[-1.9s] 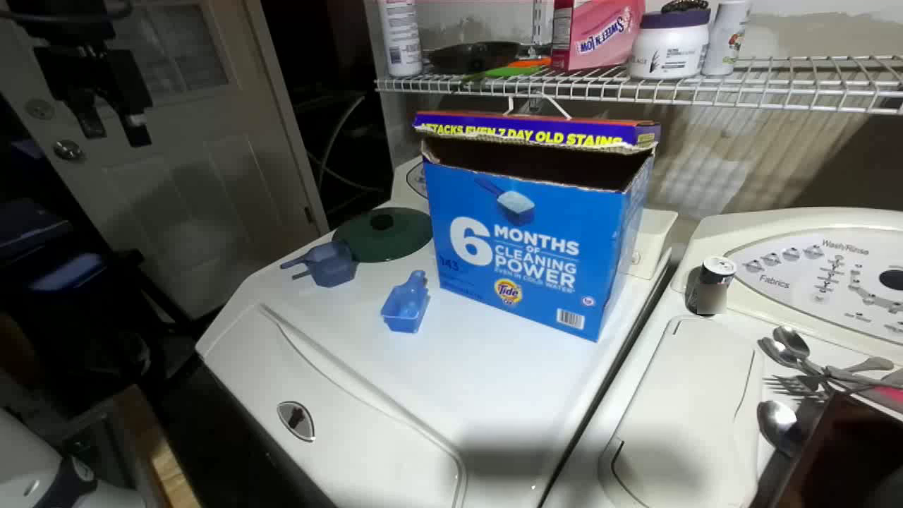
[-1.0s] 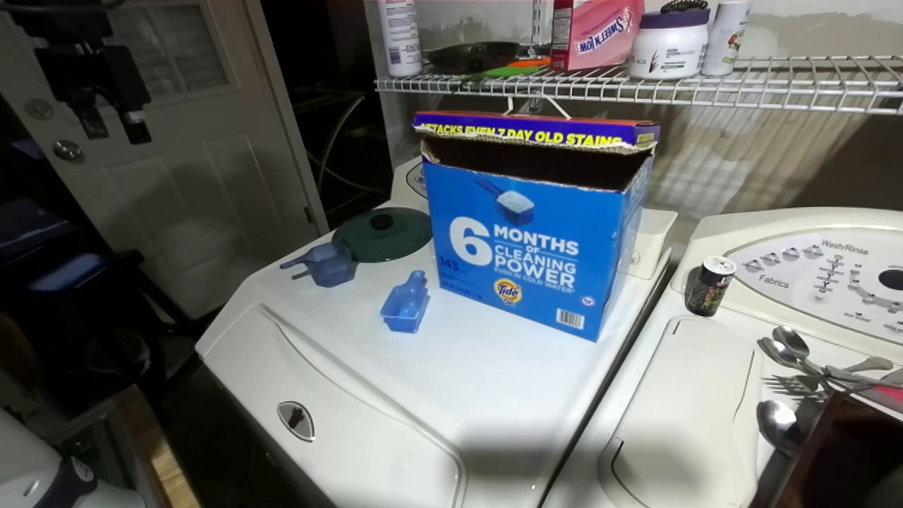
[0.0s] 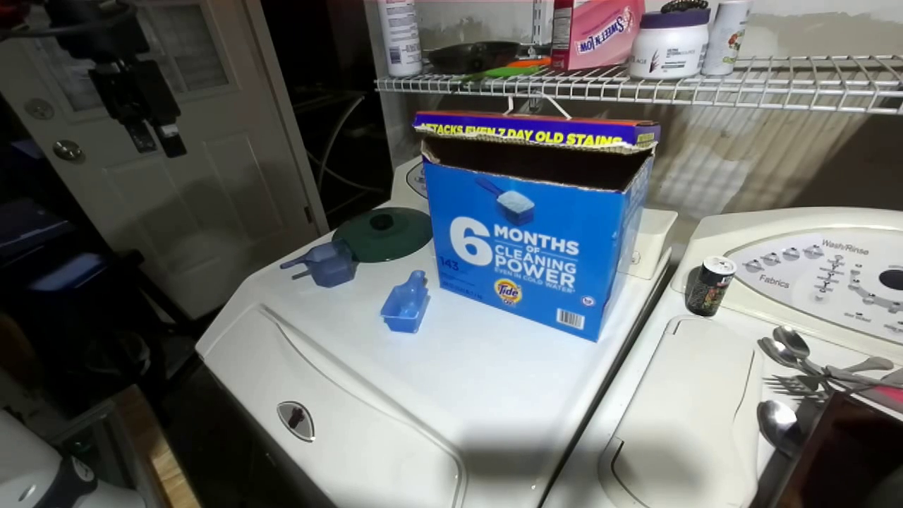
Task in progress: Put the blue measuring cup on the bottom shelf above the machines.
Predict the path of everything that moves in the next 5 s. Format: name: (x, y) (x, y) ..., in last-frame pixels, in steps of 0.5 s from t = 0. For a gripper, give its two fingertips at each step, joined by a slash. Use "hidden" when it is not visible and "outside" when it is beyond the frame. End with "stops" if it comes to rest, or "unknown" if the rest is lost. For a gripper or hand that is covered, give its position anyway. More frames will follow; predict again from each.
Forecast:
gripper: (175, 155)/(149, 151) (181, 168)/(163, 162) (232, 209)/(222, 188) (238, 220)/(228, 195) (307, 267)/(277, 239) (369, 290)/(330, 271) (395, 297)/(350, 279) (437, 304)/(386, 293) (453, 299)/(403, 291) (449, 302)/(414, 297) (438, 310)/(429, 309)

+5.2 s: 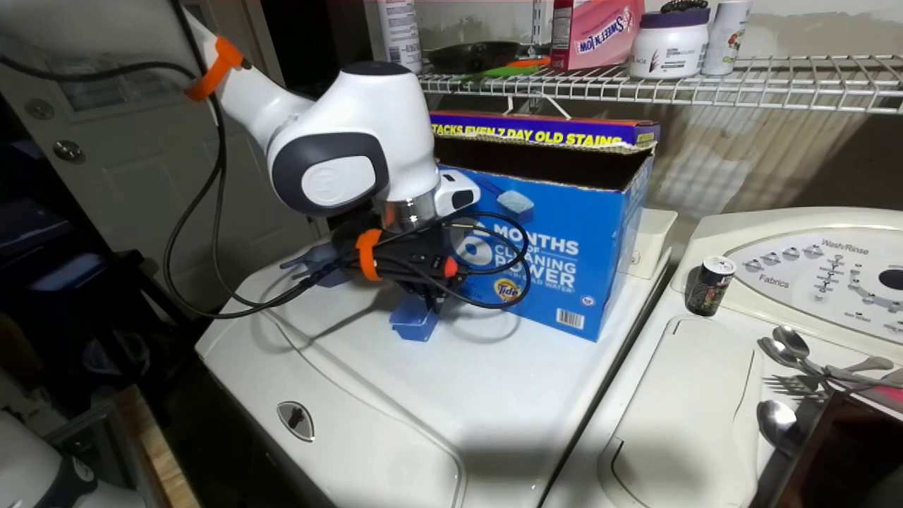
blue measuring cup: (416, 312) (415, 309) (380, 268) (346, 230) (351, 216) (381, 155) (460, 93) (539, 31) (569, 18) (587, 17) (606, 17)
gripper: (435, 308)/(432, 308) (438, 299)/(435, 299) (405, 244)/(402, 245) (381, 212)/(377, 213) (381, 212)/(378, 213) (419, 127)/(415, 130) outside outside outside outside outside

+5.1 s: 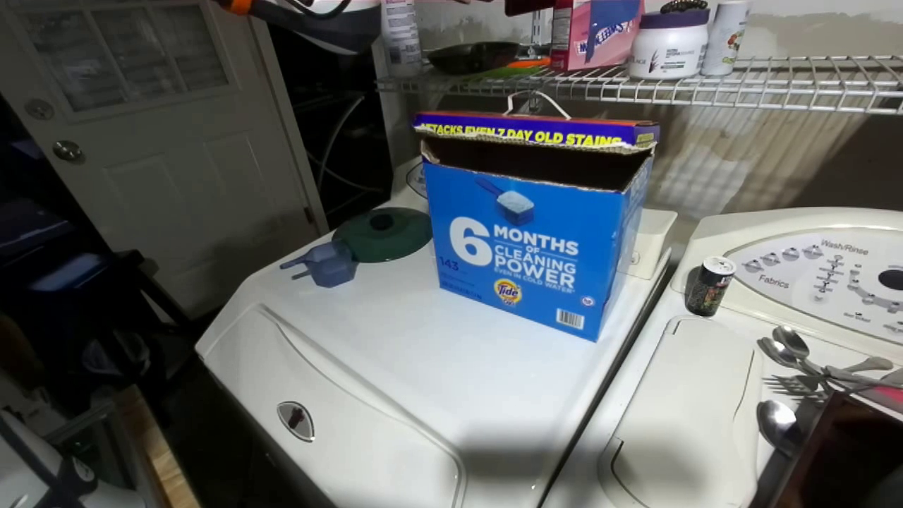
blue measuring cup: (608, 17) (610, 17) (612, 18) (614, 19) (617, 23) (617, 26) (619, 29) (621, 31) (618, 35) (619, 44) (622, 54)
gripper: outside outside outside outside (604, 10)/(603, 11) (602, 21)/(602, 22) (606, 22)/(606, 23) (608, 28)/(607, 29) (605, 31)/(604, 32) (604, 35)/(604, 36) (602, 25)/(598, 41)

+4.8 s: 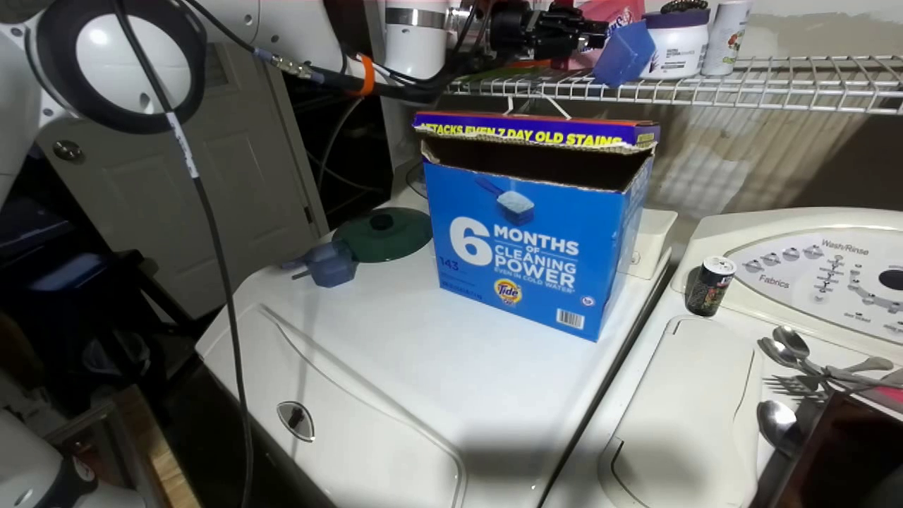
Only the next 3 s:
gripper: (603, 31)/(601, 40) (597, 12)/(590, 37) outside outside outside outside/(525, 22) outside/(524, 9)

